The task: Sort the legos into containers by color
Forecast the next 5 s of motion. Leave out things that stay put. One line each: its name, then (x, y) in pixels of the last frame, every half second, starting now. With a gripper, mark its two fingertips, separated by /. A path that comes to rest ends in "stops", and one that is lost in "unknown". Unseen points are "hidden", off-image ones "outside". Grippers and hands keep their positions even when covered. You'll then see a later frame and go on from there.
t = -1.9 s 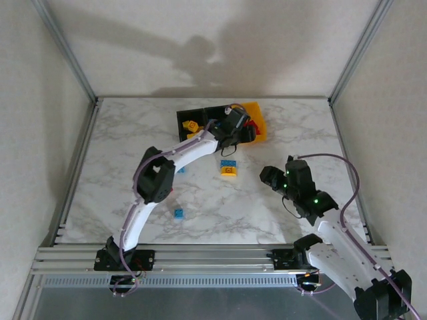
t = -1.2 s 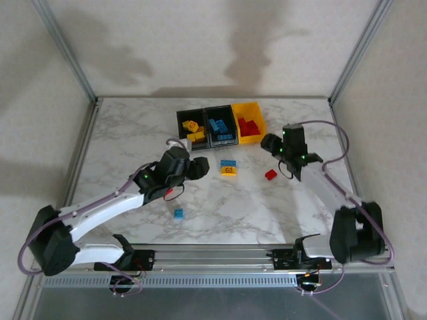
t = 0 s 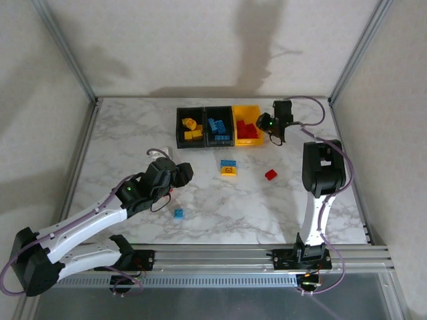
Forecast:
red lego brick: (271, 175) (271, 175) (272, 175) (273, 176) (272, 172) (262, 150) (252, 128) stops
robot's left gripper: (175, 170)/(188, 167) (174, 171)/(188, 168) (179, 176)/(193, 172) (193, 178)/(206, 176) (194, 179)/(208, 177) (186, 176)/(200, 173) (179, 174)/(193, 170) (177, 175)/(191, 170) (162, 179)/(177, 172) (158, 183)/(172, 176) (155, 191)/(172, 183)
robot's right gripper: (259, 123)/(263, 125) (257, 129)/(265, 133) (265, 144)/(279, 152) (268, 168)/(280, 176) (273, 174)/(278, 178) (259, 141)/(265, 144) (246, 120)/(252, 122) (245, 117)/(253, 121) (242, 116)/(252, 120) (238, 144)/(250, 146) (240, 158)/(252, 161)

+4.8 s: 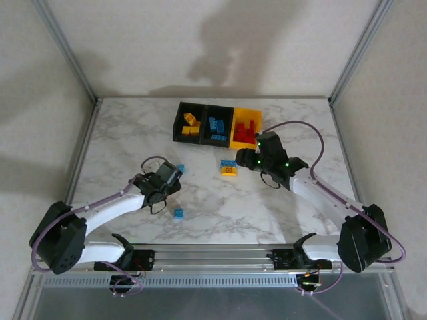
robot's left gripper: (155, 190)/(172, 182) (157, 192)/(172, 185) (164, 186)/(174, 182) (204, 155)/(214, 152) (234, 137)/(243, 134) (246, 129)/(255, 126) (246, 131)/(257, 128) (245, 131)/(257, 128) (220, 130)/(234, 128) (175, 171)/(190, 167) (169, 178)/(184, 173)
robot's right gripper: (239, 157)/(250, 159) (241, 158)/(252, 161) (243, 161)/(254, 164) (257, 172)/(268, 177) (259, 178)/(270, 183) (262, 180)/(272, 186) (263, 181)/(274, 187) (263, 181)/(274, 186) (254, 171)/(268, 177) (229, 158)/(246, 162) (221, 159)/(239, 160)

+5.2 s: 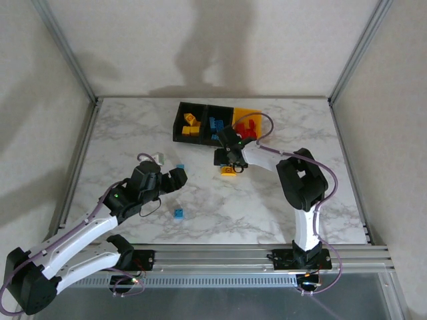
long blue lego brick: (228, 163) hidden hidden (217, 128) (216, 126) (215, 129) (214, 131) (213, 131) (213, 131) (213, 131) hidden
robot's left gripper: (168, 178)/(183, 173) (168, 178)/(183, 173) (165, 179)/(180, 172) (163, 175)/(176, 167) (162, 175)/(175, 166) (162, 175)/(175, 167) (165, 179)/(178, 171) (168, 179)/(182, 171) (168, 179)/(181, 171) (167, 178)/(180, 170) (161, 177)/(174, 169)
robot's right gripper: (220, 161)/(238, 162) (222, 162)/(235, 163) (217, 146)/(231, 146) (212, 122)/(224, 123) (213, 119)/(228, 120) (212, 116)/(228, 117) (222, 132)/(240, 134) (225, 162)/(244, 163) (222, 168)/(240, 169) (221, 171)/(235, 172) (210, 155)/(222, 155)

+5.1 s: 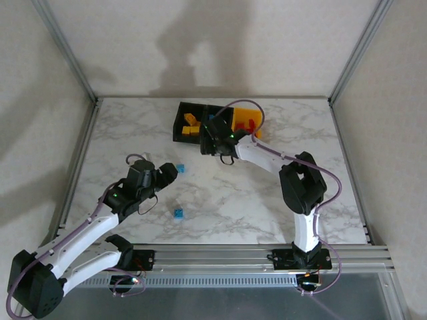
robot's left gripper: (159, 177)/(173, 168) (155, 178)/(168, 168) (153, 179)/(166, 170) (152, 180)/(165, 170) (151, 180)/(165, 170) (152, 181)/(166, 172) (162, 175)/(174, 169) (174, 166)/(186, 162) (178, 164)/(187, 162) (179, 167)/(185, 166) (199, 144)/(206, 143)
robot's right gripper: (206, 149)/(218, 149) (185, 125)/(197, 125) (182, 121)/(194, 121) (182, 119)/(195, 120) (181, 118)/(195, 120) (185, 119)/(200, 119) (219, 162)/(232, 161) (237, 185)/(250, 185) (238, 188)/(252, 189) (238, 187)/(252, 188) (240, 190)/(253, 192)

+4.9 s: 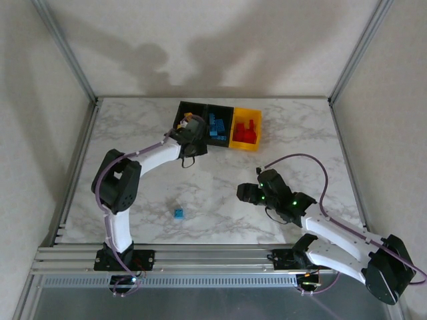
robot's left gripper: (195, 149)/(201, 148) (213, 130)/(219, 128) (219, 128)/(225, 126) (218, 128)/(227, 126) (207, 139)/(217, 137) (171, 180)/(182, 177) (167, 203)/(179, 200) (172, 213)/(184, 211) (178, 209)/(184, 208) (201, 177)/(207, 176) (212, 145)/(218, 144)
robot's right gripper: (240, 190)/(253, 191) (241, 190)/(254, 192) (243, 192)/(256, 194) (243, 191)/(256, 193) (238, 189)/(250, 189) (224, 198)/(236, 195) (215, 218)/(226, 212) (215, 216)/(226, 210) (216, 215)/(227, 210) (232, 189)/(245, 188) (244, 171)/(257, 173)

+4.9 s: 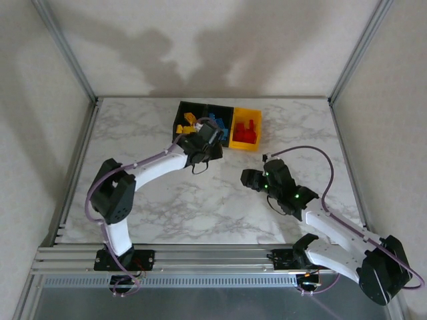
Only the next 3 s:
robot's left gripper: (211, 151)/(217, 150) (217, 127)/(223, 125) (217, 122)/(223, 121) (214, 123)/(225, 120) (185, 123)/(208, 117) (114, 161)/(137, 150) (112, 163)/(135, 154)
robot's right gripper: (244, 174)/(257, 176) (243, 167)/(256, 170) (245, 166)/(258, 170) (245, 167)/(258, 170) (255, 149)/(277, 157) (293, 153)/(316, 162) (297, 158)/(320, 166)

